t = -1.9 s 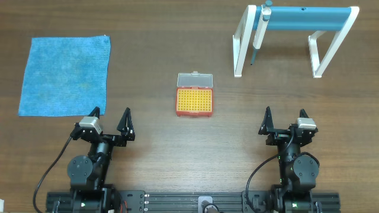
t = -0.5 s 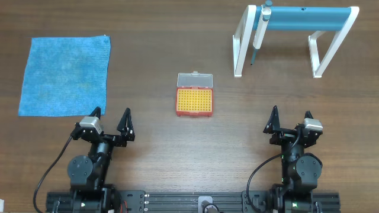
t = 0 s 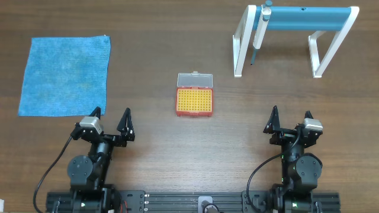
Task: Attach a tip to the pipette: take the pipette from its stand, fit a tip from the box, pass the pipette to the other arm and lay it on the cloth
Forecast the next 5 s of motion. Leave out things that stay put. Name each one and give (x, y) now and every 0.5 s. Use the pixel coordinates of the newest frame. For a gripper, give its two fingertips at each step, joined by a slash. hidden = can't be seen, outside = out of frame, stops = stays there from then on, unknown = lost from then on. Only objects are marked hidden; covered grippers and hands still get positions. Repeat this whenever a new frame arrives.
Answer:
robot's right gripper: (276, 107)/(305, 111) (276, 107)/(305, 111) (276, 107)/(305, 111) (276, 107)/(305, 111) (276, 107)/(305, 111) (276, 107)/(305, 111) (272, 107)/(301, 111) (251, 71)/(281, 68) (254, 46)/(283, 43) (254, 36)/(284, 34) (254, 35)/(281, 33)

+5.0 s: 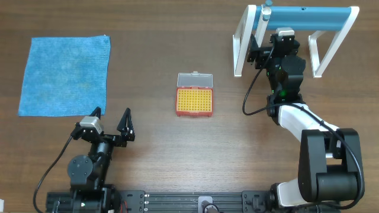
white and blue pipette: (261, 28) (270, 27) (252, 48) (222, 66) (194, 70) (190, 72) (190, 72) (190, 72) stops
robot's right gripper: (254, 35)/(281, 33) (265, 34)/(268, 34) (263, 34)/(267, 34) (202, 78)/(204, 76) (184, 77)/(186, 74) (184, 78)/(187, 76) (184, 78)/(187, 76) (184, 79)/(186, 77) (185, 80)/(188, 78) stops

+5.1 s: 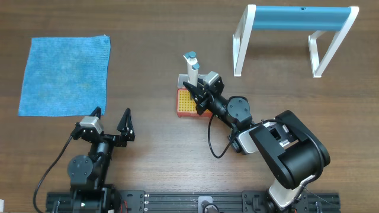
white and blue pipette: (192, 74) (194, 69) (189, 69) (187, 70) (187, 71) (186, 73) (186, 74) (185, 75) (180, 79) (174, 79) (136, 81)
yellow pipette tip: (192, 101) (193, 102) (197, 112) (198, 116) (195, 121) (191, 126) (190, 127) (188, 129) (186, 134) (183, 134) (159, 128)
robot's left gripper: (100, 105)/(127, 107) (100, 105)/(127, 107) (100, 105)/(127, 107) (100, 105)/(127, 107) (126, 112)/(134, 110) (120, 102)/(119, 102) (144, 59)/(145, 54) (180, 53)/(180, 64) (188, 61)/(187, 69) (191, 64)/(191, 65) (136, 65)/(138, 62)
robot's right gripper: (187, 82)/(189, 80) (187, 74)/(189, 71) (184, 80)/(186, 78) (183, 84)/(185, 82) (182, 85)/(184, 84) (179, 88)/(181, 86) (179, 88)/(181, 87) (177, 91)/(179, 90) (173, 95)/(175, 94) (168, 103)/(177, 94) (204, 87)/(212, 83)

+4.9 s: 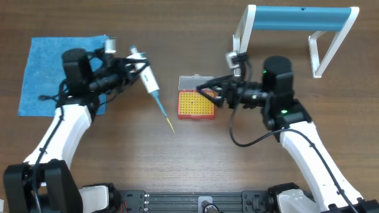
white and blue pipette: (148, 79) (89, 90) (40, 63) (60, 69) (63, 73) (61, 76) (60, 78) stops
yellow pipette tip: (170, 124) (115, 141) hidden hidden hidden hidden hidden (54, 119) hidden (54, 119) (54, 119)
robot's left gripper: (146, 61)/(147, 58) (94, 80)/(98, 77) (39, 52)/(45, 51) (62, 55)/(67, 56) (66, 58)/(71, 59) (58, 64)/(76, 64) (19, 28)/(50, 22) (25, 12)/outside (47, 124)/(85, 116) (87, 145)/(107, 129) (96, 150)/(112, 131)
robot's right gripper: (198, 89)/(207, 84) (205, 87)/(213, 83) (201, 90)/(210, 87) (186, 99)/(196, 95) (186, 98)/(196, 95) (186, 98)/(197, 95) (186, 98)/(197, 94) (217, 77)/(234, 69) (254, 104)/(281, 95) (271, 133)/(300, 128) (270, 134)/(297, 129)

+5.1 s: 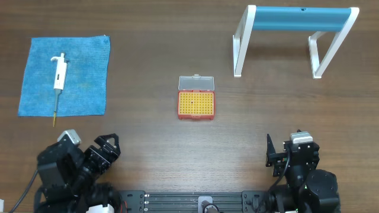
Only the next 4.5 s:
robot's left gripper: (97, 150)/(114, 132) (109, 151)/(127, 139) (89, 113)/(117, 112) (92, 111)/(122, 111) (90, 105)/(121, 106) stops
robot's right gripper: (269, 135)/(296, 131) (267, 144)/(293, 140) (267, 145)/(293, 140) (267, 145)/(293, 140) (267, 144)/(293, 140) (267, 145)/(293, 140) (267, 138)/(293, 133) (259, 111)/(284, 107) stops

